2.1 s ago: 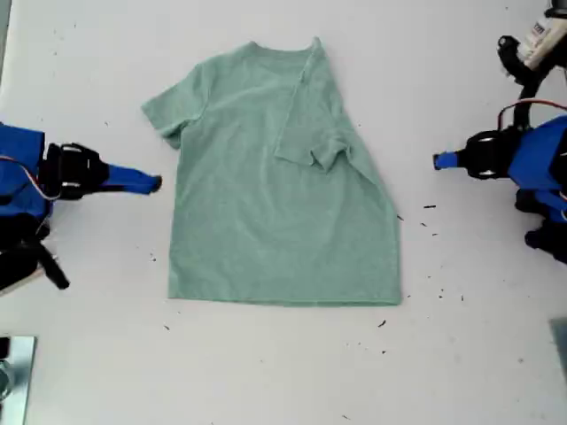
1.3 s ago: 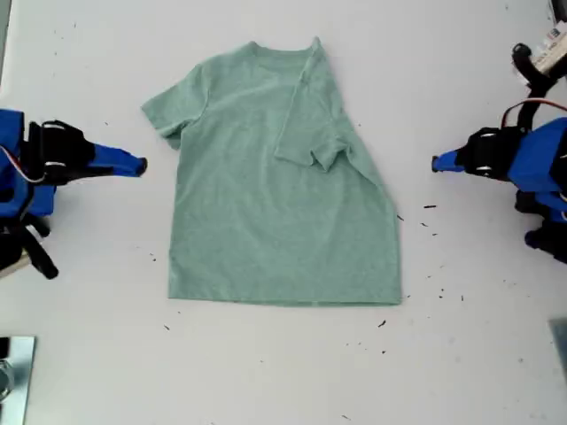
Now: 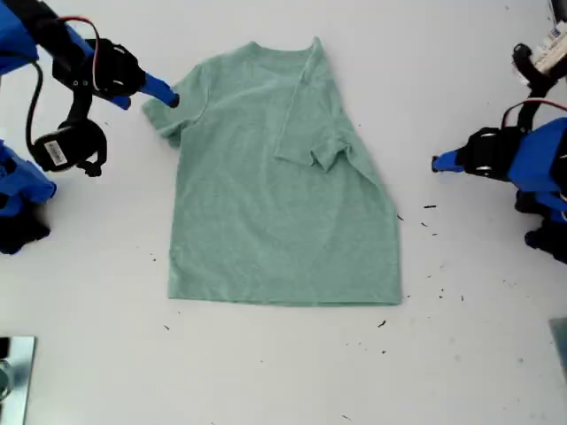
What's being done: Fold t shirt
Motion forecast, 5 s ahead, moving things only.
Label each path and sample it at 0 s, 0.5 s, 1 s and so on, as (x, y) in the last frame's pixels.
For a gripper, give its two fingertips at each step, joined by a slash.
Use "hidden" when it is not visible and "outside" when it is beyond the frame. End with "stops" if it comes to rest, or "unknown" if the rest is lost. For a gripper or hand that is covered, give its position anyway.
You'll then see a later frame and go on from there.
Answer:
green t-shirt: (275, 184) (271, 183) (268, 178) (279, 193) (281, 195) (281, 195) (281, 195) (281, 195) (281, 195) (283, 196) (290, 197)
robot's left gripper: (142, 94)/(175, 95) (160, 107)/(164, 107) (172, 53)/(173, 53) (285, 125)/(286, 125) (249, 75)/(268, 78) (155, 166)/(155, 166) (155, 185)/(155, 185) stops
robot's right gripper: (440, 166)/(438, 166) (440, 168)/(437, 168) (440, 168)/(437, 168) (439, 169)/(437, 168) (439, 170)/(436, 169) (439, 170)/(436, 169) (449, 178)/(446, 177) (415, 222)/(410, 224) (427, 237)/(392, 245) (398, 265)/(370, 271) (418, 259)/(417, 259)

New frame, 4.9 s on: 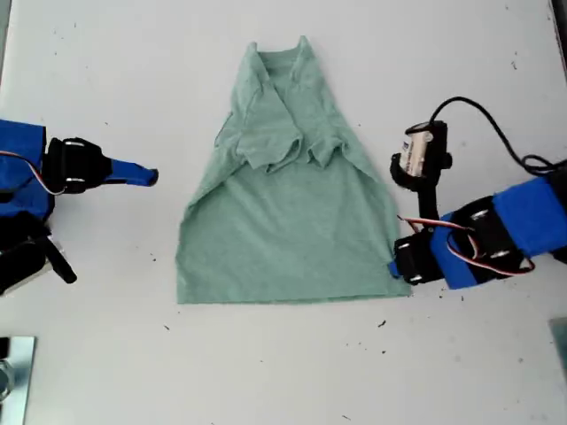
robot's left gripper: (155, 185)/(155, 185) (155, 185)/(155, 185) (155, 184)/(155, 184) (155, 184)/(155, 184) (155, 184)/(155, 184) (147, 220)/(147, 220) (195, 270)/(195, 271) (184, 265)/(220, 276) (208, 265)/(223, 269) (197, 265)/(198, 265) (290, 254)/(292, 255)
robot's right gripper: (403, 266)/(402, 266) (389, 251)/(388, 252) (324, 263)/(308, 271) (383, 223)/(353, 239) (440, 192)/(437, 192) (443, 188)/(440, 188) stops

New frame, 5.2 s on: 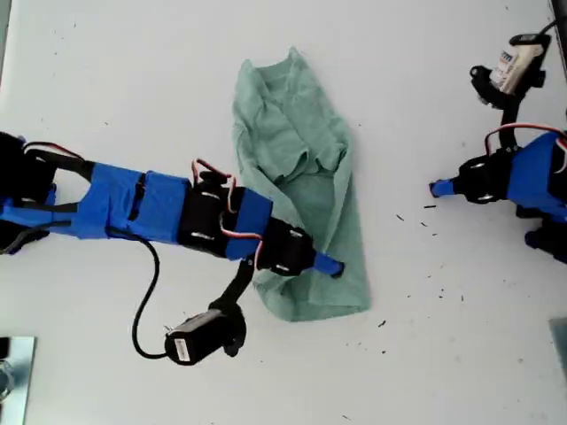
robot's left gripper: (319, 265)/(334, 272) (316, 257)/(335, 270) (213, 228)/(222, 231) (149, 214)/(149, 214) (152, 218)/(153, 218) (283, 292)/(312, 310) (293, 275)/(321, 290) (283, 267)/(301, 277) (266, 271)/(266, 271) (266, 301)/(266, 302) (264, 295)/(265, 296)
robot's right gripper: (440, 186)/(437, 187) (439, 186)/(437, 186) (439, 186)/(437, 187) (440, 186)/(437, 187) (448, 198)/(445, 199) (414, 218)/(377, 244) (410, 246)/(373, 273) (382, 262)/(355, 281) (344, 282)/(341, 284) (344, 281)/(341, 283) (322, 259)/(320, 261)

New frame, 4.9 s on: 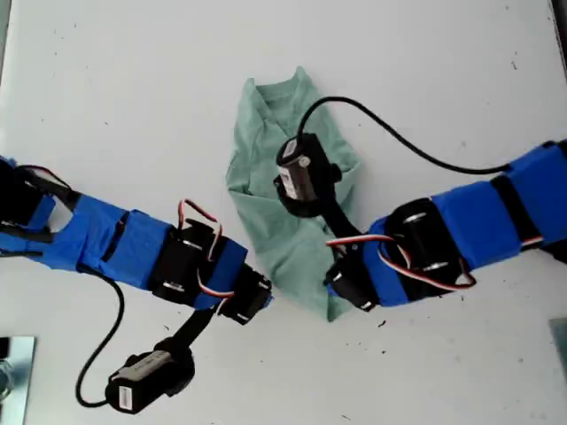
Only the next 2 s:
green t-shirt: (295, 190) (292, 153) (291, 131) stops
robot's left gripper: (264, 300)/(264, 300) (291, 175)/(291, 175) (270, 105)/(270, 105) (197, 79)/(198, 79) (154, 186)/(155, 186)
robot's right gripper: (333, 276)/(331, 278) (299, 136)/(296, 137) (313, 42)/(296, 43) (422, 84)/(419, 84) (445, 167)/(442, 166)

